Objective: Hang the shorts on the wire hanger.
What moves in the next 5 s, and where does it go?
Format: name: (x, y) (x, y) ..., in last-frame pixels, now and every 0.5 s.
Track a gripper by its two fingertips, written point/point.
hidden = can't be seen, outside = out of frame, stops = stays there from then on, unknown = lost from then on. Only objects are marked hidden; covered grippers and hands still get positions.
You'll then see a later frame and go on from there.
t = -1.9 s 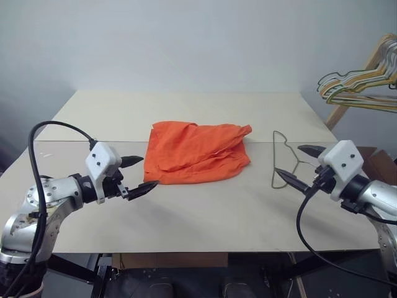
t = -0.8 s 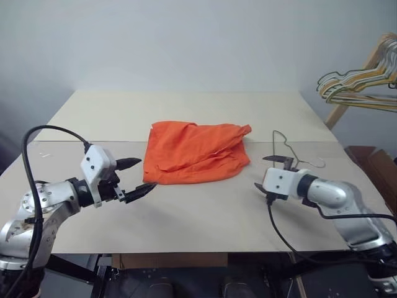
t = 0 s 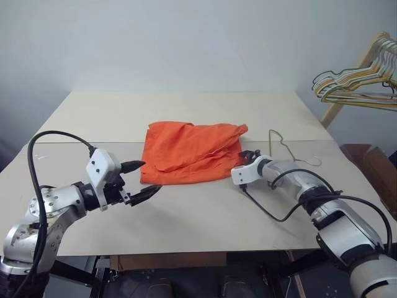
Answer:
orange shorts: (191, 153) (189, 153) (188, 156) (187, 159) (183, 180) (187, 97) (201, 77) (188, 144) (177, 183) (178, 192) (181, 197)
olive green wire hanger: (285, 159) (285, 159) (285, 159) (280, 157) (281, 158) (279, 155) (278, 153) (261, 151) (268, 154) (274, 155) (279, 155)
left gripper: (146, 163)/(163, 185) (142, 173)/(155, 197) (146, 166)/(150, 191) (142, 178)/(144, 185) (129, 207)/(131, 210) (124, 67)/(126, 69) (138, 40)/(140, 42) (141, 173)/(142, 176) (139, 243)/(140, 246) (153, 218)/(156, 230) (171, 176)/(177, 198)
right gripper: (238, 154)/(236, 169) (236, 163)/(236, 166) (236, 168)/(236, 171) (237, 172)/(237, 174) (243, 189)/(243, 192) (248, 71)/(247, 74) (264, 77)/(263, 80) (246, 155)/(245, 158) (243, 191)/(243, 195) (256, 185)/(254, 191) (270, 171)/(267, 180)

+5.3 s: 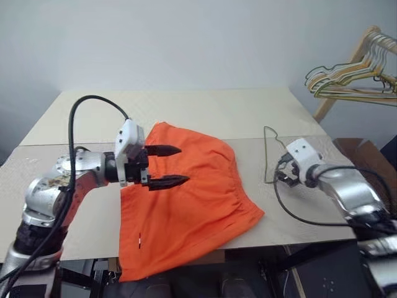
orange shorts: (184, 200) (182, 201) (181, 202) (179, 204) (176, 205) (173, 206) (173, 206) (174, 205) (176, 204) (180, 202) (185, 199)
olive green wire hanger: (281, 155) (274, 142) (264, 127) (254, 112) (224, 135) (217, 134) (214, 139) (212, 149) (215, 148) (226, 157) (268, 180)
left gripper: (182, 150)/(190, 178) (184, 143)/(192, 169) (181, 135)/(189, 161) (177, 127)/(186, 152) (179, 132)/(186, 154) (186, 157)/(189, 169) (180, 164)/(181, 166) (176, 166)/(177, 168) (179, 166)/(180, 168) (174, 156)/(177, 164) (172, 147)/(177, 168)
right gripper: (279, 162)/(275, 174) (280, 154)/(277, 163) (281, 143)/(280, 149) (283, 133)/(283, 135) (259, 138)/(259, 140) (252, 133)/(252, 135) (254, 131)/(253, 145) (254, 138)/(252, 167) (247, 157)/(248, 173) (257, 180)/(256, 183) (287, 216)/(286, 218)

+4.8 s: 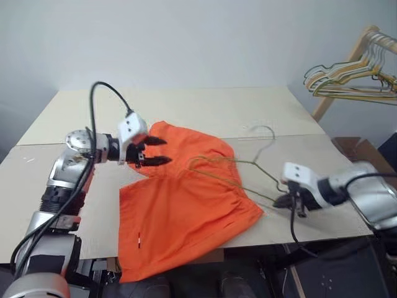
orange shorts: (183, 200) (188, 197) (189, 197) (189, 197) (189, 196) (192, 196) (190, 196) (189, 194) (185, 198) (185, 191) (183, 195)
olive green wire hanger: (245, 171) (302, 192) (302, 199) (304, 201) (299, 196) (303, 195) (302, 201) (300, 194) (295, 210) (282, 187) (291, 210)
left gripper: (167, 143)/(172, 160) (178, 152)/(184, 180) (180, 162)/(185, 191) (180, 166)/(185, 196) (181, 167)/(185, 197) (180, 166)/(185, 196) (178, 166)/(183, 196) (178, 169)/(183, 198) stops
right gripper: (273, 203)/(272, 206) (308, 235)/(308, 237) (313, 246)/(312, 249) (317, 247)/(317, 249) (312, 241)/(312, 243) (316, 240)/(316, 242) (316, 246)/(316, 249) (316, 238)/(316, 240) (319, 258)/(319, 260) (295, 228)/(295, 231) (319, 259)/(319, 262)

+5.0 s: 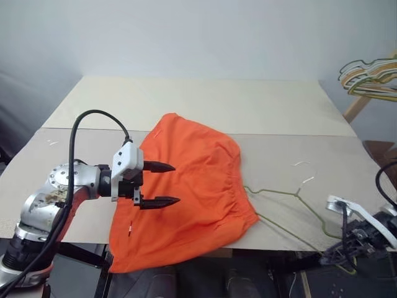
orange shorts: (183, 195) (179, 194) (184, 191) (174, 195) (179, 190) (183, 185) (182, 183) (174, 196) (169, 201) stops
olive green wire hanger: (291, 210) (279, 195) (270, 191) (265, 186) (251, 170) (248, 153) (230, 133) (209, 153) (207, 153) (208, 153) (208, 147)
left gripper: (176, 169)/(181, 199) (178, 169)/(181, 199) (177, 173)/(181, 203) (178, 174)/(182, 206) (178, 175)/(182, 207) (179, 174)/(182, 206) (175, 155)/(177, 186) (171, 142)/(164, 173) (182, 145)/(177, 171) (171, 163)/(172, 166) (172, 158)/(173, 160)
right gripper: (319, 259)/(319, 262) (298, 240)/(298, 242) (286, 232)/(286, 235) (282, 225)/(282, 228) (260, 203)/(260, 206) (256, 188)/(256, 191) (248, 169)/(248, 171) (244, 176)/(244, 178) (246, 176)/(246, 179) (247, 176)/(247, 178) (264, 164)/(259, 176)

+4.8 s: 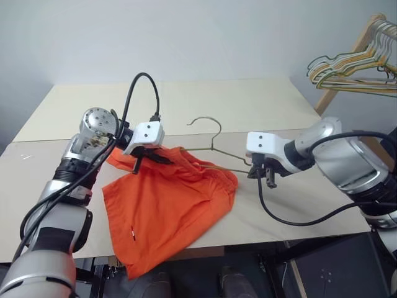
orange shorts: (167, 202) (167, 200) (166, 199) (170, 198) (180, 198) (191, 198) (196, 197) (196, 197) (196, 195) (196, 194) (197, 192)
olive green wire hanger: (208, 155) (208, 135) (207, 127) (207, 129) (207, 136) (204, 152) (202, 160) (199, 165) (197, 167) (199, 163) (199, 162)
left gripper: (173, 161)/(174, 164) (171, 153)/(171, 155) (171, 150)/(172, 153) (171, 152)/(172, 155) (168, 158)/(169, 161) (164, 168)/(164, 171) (162, 173)/(162, 176) (160, 175)/(160, 178) (159, 174)/(159, 177) (162, 171)/(162, 174) (161, 171)/(161, 174)
right gripper: (248, 171)/(247, 177) (288, 153)/(277, 174) (247, 185)/(233, 198) (236, 184)/(231, 189) (242, 181)/(242, 183) (256, 179)/(256, 182) (261, 179)/(261, 182) (260, 177)/(260, 180) (249, 179)/(248, 183) (257, 165)/(248, 183) (248, 165)/(244, 179)

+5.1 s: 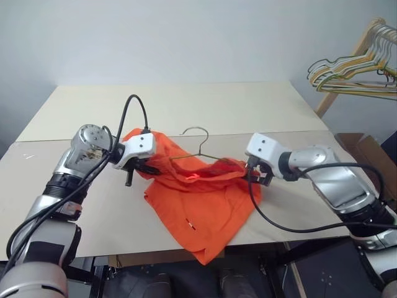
orange shorts: (198, 192) (197, 194) (197, 194) (231, 194) (265, 194) (312, 183) (347, 168) (348, 171) (349, 174) (363, 187) (375, 199)
olive green wire hanger: (198, 161) (198, 165) (200, 166) (253, 165) (305, 164) (371, 153) hidden hidden hidden hidden hidden
left gripper: (160, 171)/(160, 174) (159, 174)/(159, 177) (161, 175)/(161, 178) (176, 148)/(181, 158) (191, 121)/(202, 139) (205, 98)/(220, 120) (206, 97)/(221, 119) (203, 101)/(219, 125) (195, 106)/(213, 128) (169, 135)/(188, 157) (153, 156)/(171, 178)
right gripper: (246, 166)/(243, 178) (246, 166)/(239, 179) (238, 179)/(238, 183) (274, 189)/(274, 192) (310, 198)/(310, 202) (355, 195)/(355, 198) (390, 182)/(388, 186) outside outside (259, 134)/(242, 155) (259, 139)/(243, 160)

